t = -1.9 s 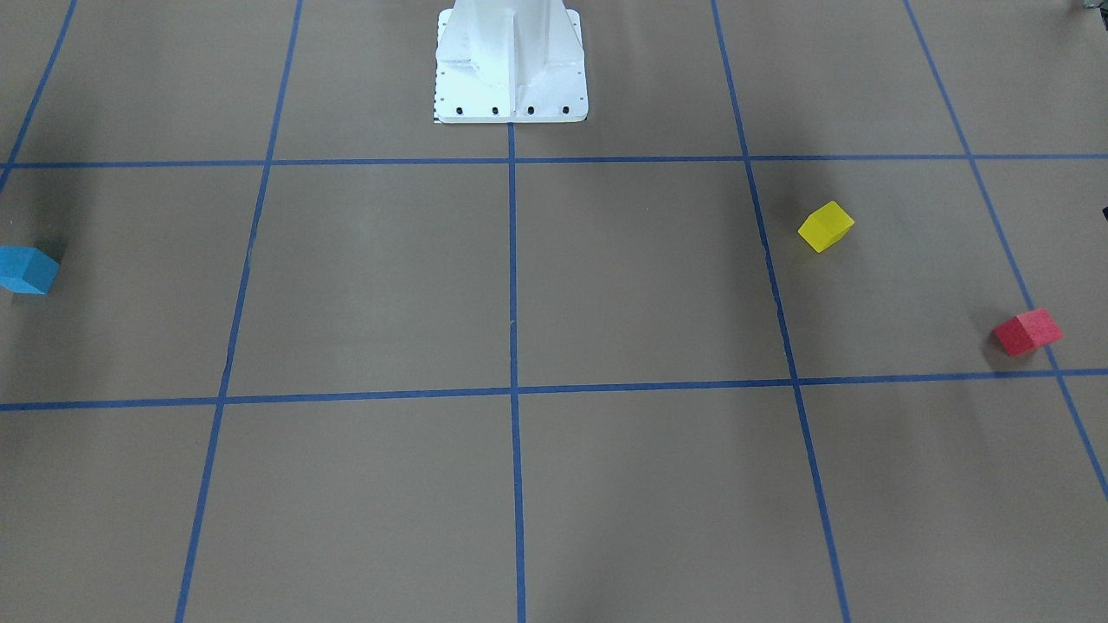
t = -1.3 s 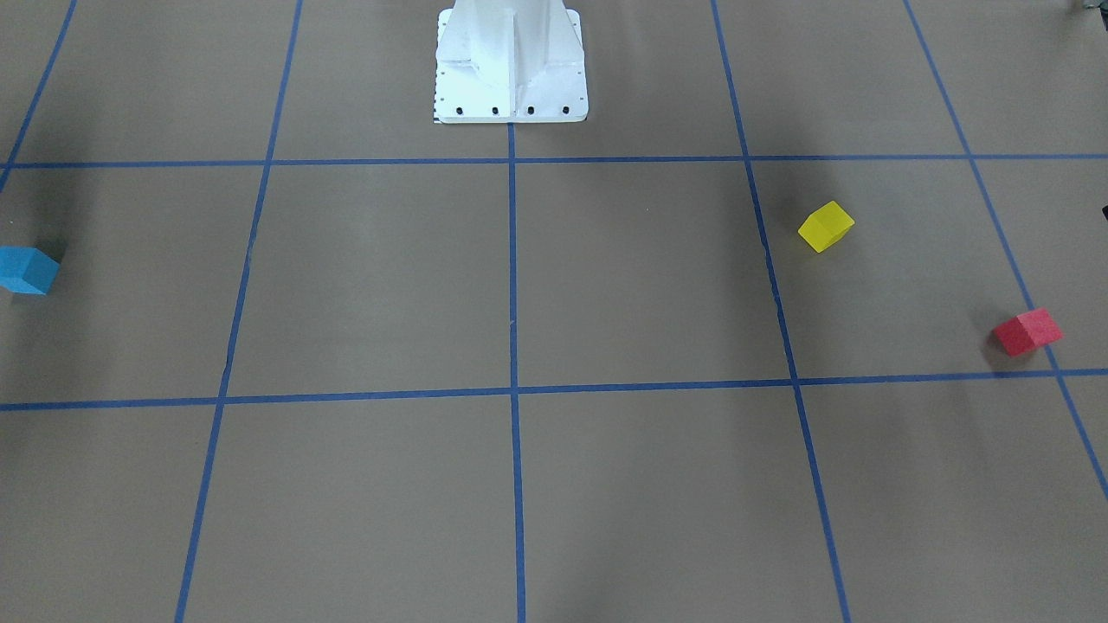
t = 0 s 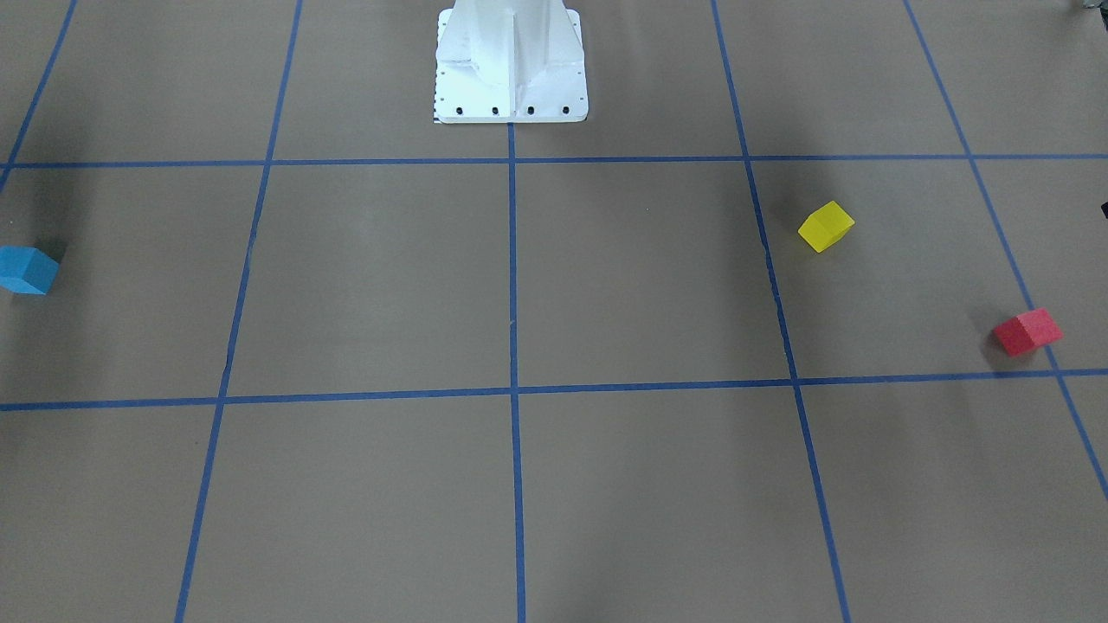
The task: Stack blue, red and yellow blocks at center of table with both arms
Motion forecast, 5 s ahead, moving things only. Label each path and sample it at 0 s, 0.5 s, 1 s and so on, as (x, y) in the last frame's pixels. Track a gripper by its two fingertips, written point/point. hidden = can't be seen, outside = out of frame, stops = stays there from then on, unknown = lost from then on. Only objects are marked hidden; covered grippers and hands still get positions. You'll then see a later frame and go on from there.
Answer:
blue block: (26, 270) (26, 270) (26, 270) (26, 270) (26, 270) (26, 270) (26, 270) (26, 270) (26, 270) (31, 275) (86, 287)
robot's right gripper: outside outside outside outside (13, 255)/outside (23, 262)/outside (27, 270)/outside (55, 274)/outside (53, 276)/outside (49, 281)/(15, 281) (87, 294)/(53, 296)

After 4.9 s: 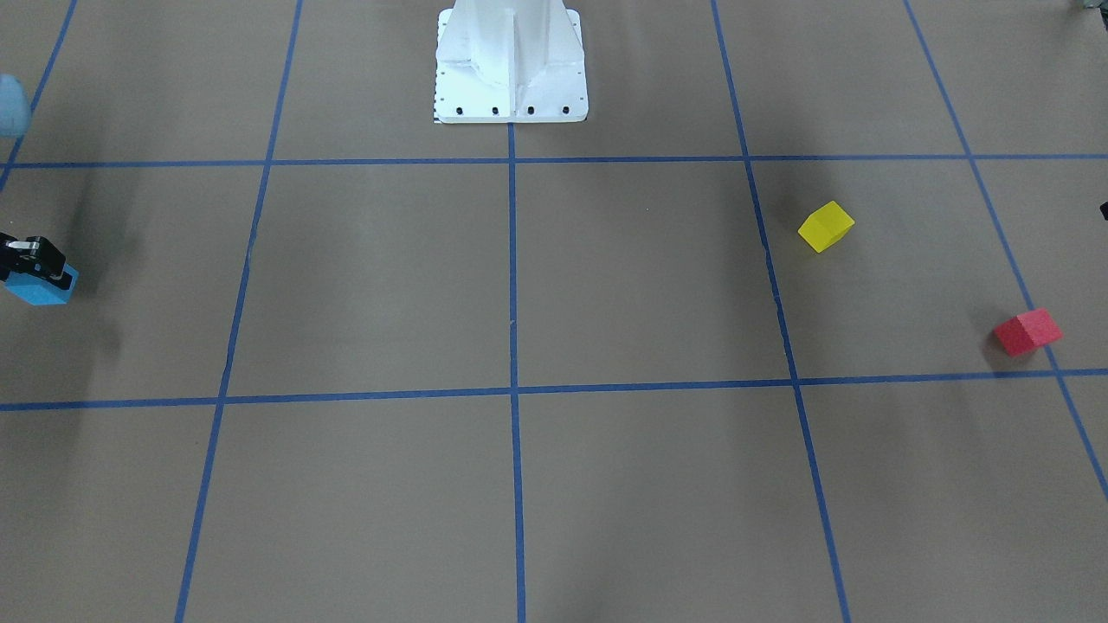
blue block: (42, 284) (197, 296) (346, 306) (438, 306) (480, 306) (498, 306) (504, 306) stops
robot's right gripper: (69, 287)/(34, 289) (180, 316)/(145, 318) (377, 305)/(341, 306) (486, 302)/(451, 303) (514, 302)/(479, 301) (514, 313)/(480, 312) (524, 313)/(490, 312) stops

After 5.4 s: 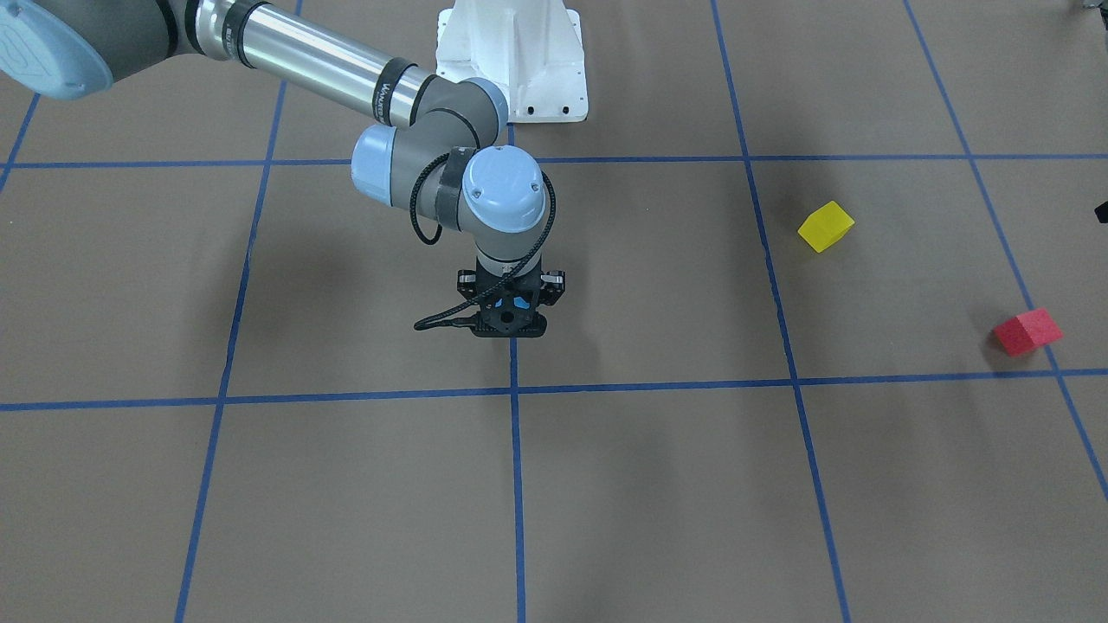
red block: (1027, 332) (1027, 332) (1027, 332) (1027, 332) (1027, 332) (1026, 332) (1024, 333) (1023, 334) (960, 327) (821, 311) (682, 295)
robot's left gripper: outside/(1105, 216) outside/(1105, 216) outside/(1102, 217) outside/(1075, 254) (1090, 298)/(1032, 302) (1077, 310)/(1022, 316) (1067, 323)/(1013, 329) (1052, 328)/(1001, 333) (1029, 338)/(997, 342) (926, 341)/(892, 342) (700, 303)/(663, 307)
robot's right gripper: (530, 309)/(497, 309) (534, 309)/(493, 309) (547, 305)/(487, 307) (480, 289)/(416, 292) (355, 275)/(289, 278) (318, 274)/(251, 277) (314, 272)/(247, 275) (312, 273)/(245, 275) (311, 273)/(245, 275) (241, 280)/(172, 284) (117, 290)/(42, 298)

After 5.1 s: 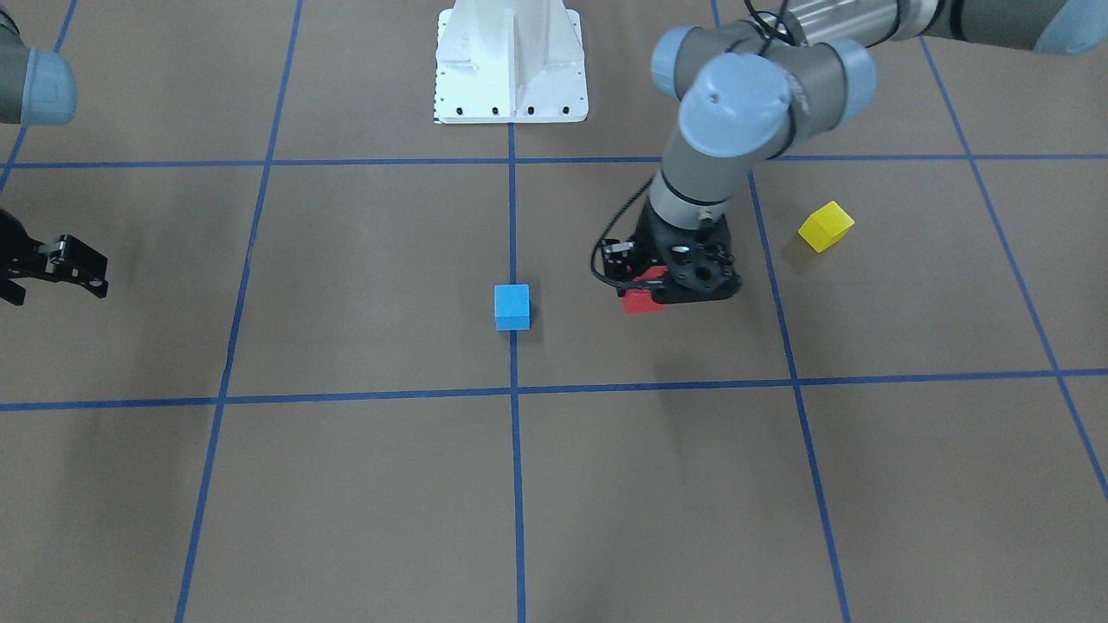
red block: (646, 291) (540, 288) (523, 290) (514, 292) stops
robot's left gripper: (658, 291)/(620, 294) (554, 291)/(516, 291) (537, 300)/(500, 300) stops
robot's right gripper: (101, 292)/(25, 300) (59, 303)/outside stops

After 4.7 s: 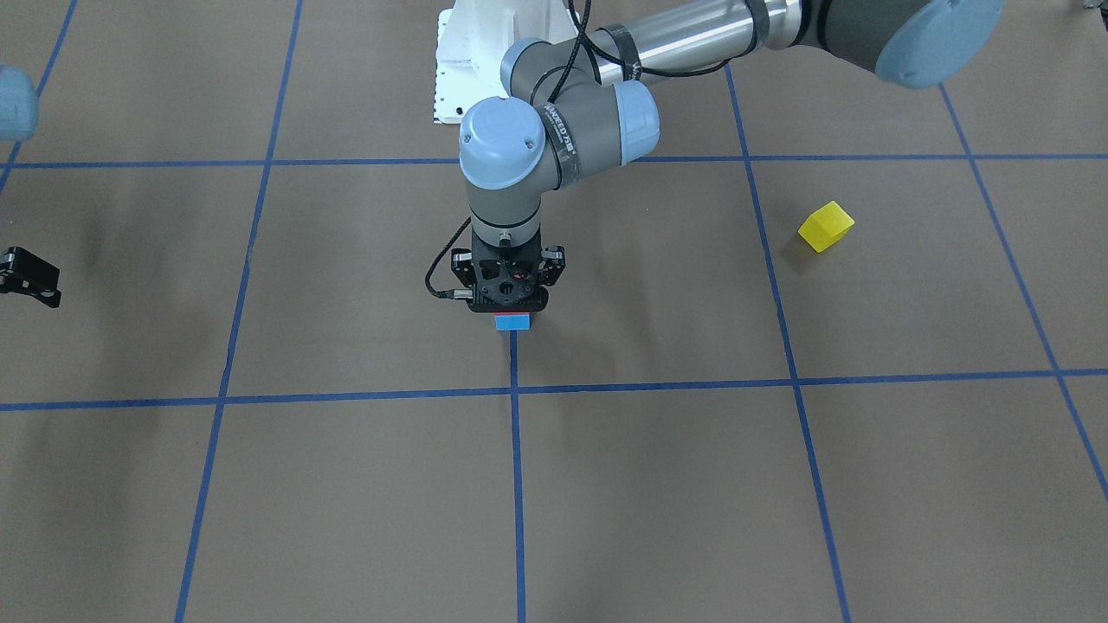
robot's left gripper: (529, 298)/(493, 299) (530, 298)/(494, 298) (529, 297)/(493, 298) (528, 297)/(492, 298) (529, 298)/(493, 298) (529, 298)/(493, 298) (529, 298)/(493, 299) (530, 299)/(491, 299) (540, 295)/(477, 295) (614, 255)/(549, 252) (777, 211)/(718, 207)

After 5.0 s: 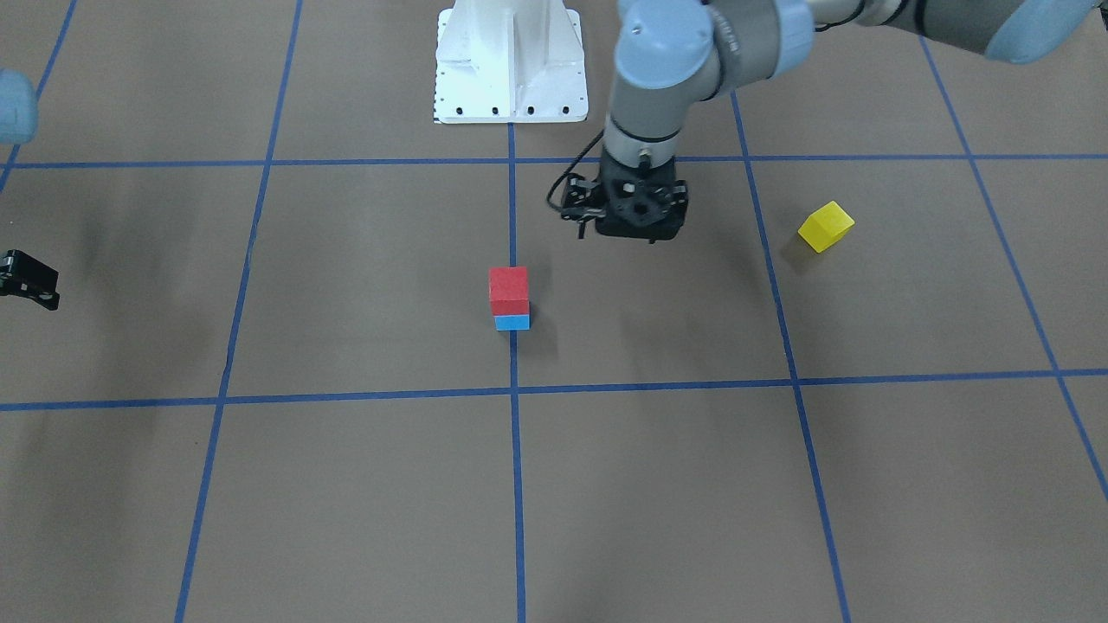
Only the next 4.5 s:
yellow block: (826, 225) (826, 225) (826, 225) (795, 230) (741, 240) (667, 256) (562, 281) (511, 287) (508, 277) (506, 271)
robot's left gripper: (776, 211)/(717, 208) (845, 200)/(794, 208) (847, 215)/(801, 230) (844, 225)/(804, 240) (799, 235)/(772, 244) (667, 248)/(632, 256) (551, 291)/(511, 297) (534, 294)/(494, 299) (531, 282)/(492, 285) (526, 276)/(488, 278)

